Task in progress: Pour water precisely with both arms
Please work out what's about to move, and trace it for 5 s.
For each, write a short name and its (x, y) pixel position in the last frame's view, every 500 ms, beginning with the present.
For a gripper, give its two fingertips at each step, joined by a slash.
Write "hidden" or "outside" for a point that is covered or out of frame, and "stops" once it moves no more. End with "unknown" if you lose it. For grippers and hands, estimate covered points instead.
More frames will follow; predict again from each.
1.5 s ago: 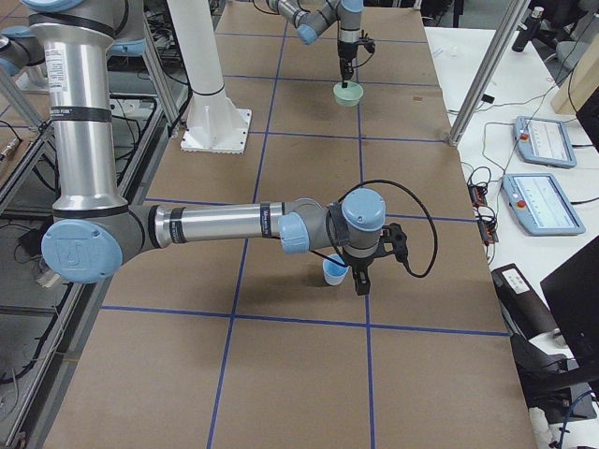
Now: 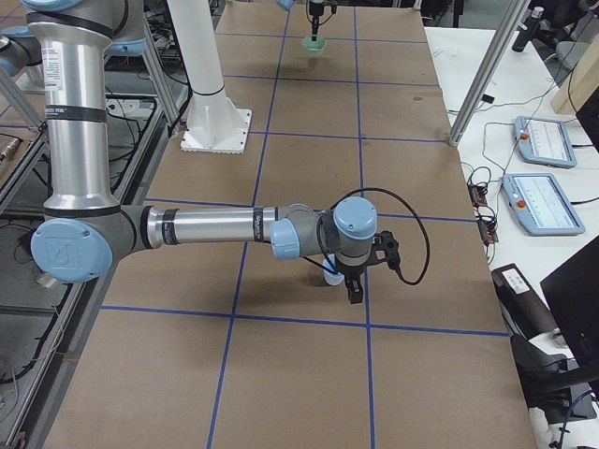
robot's left gripper: (315, 41)/(315, 41) (310, 40)/(310, 40) (308, 39)/(308, 40) (310, 32)/(310, 37) (325, 27)/(324, 33) (352, 7)/(351, 16) outside outside stops
robot's right gripper: (345, 266)/(352, 297) (344, 267)/(351, 298) (345, 267)/(352, 298) (344, 268)/(350, 299) (342, 271)/(348, 302) (346, 271)/(351, 303) (350, 269)/(354, 301) (347, 270)/(349, 302) (340, 270)/(341, 303) stops

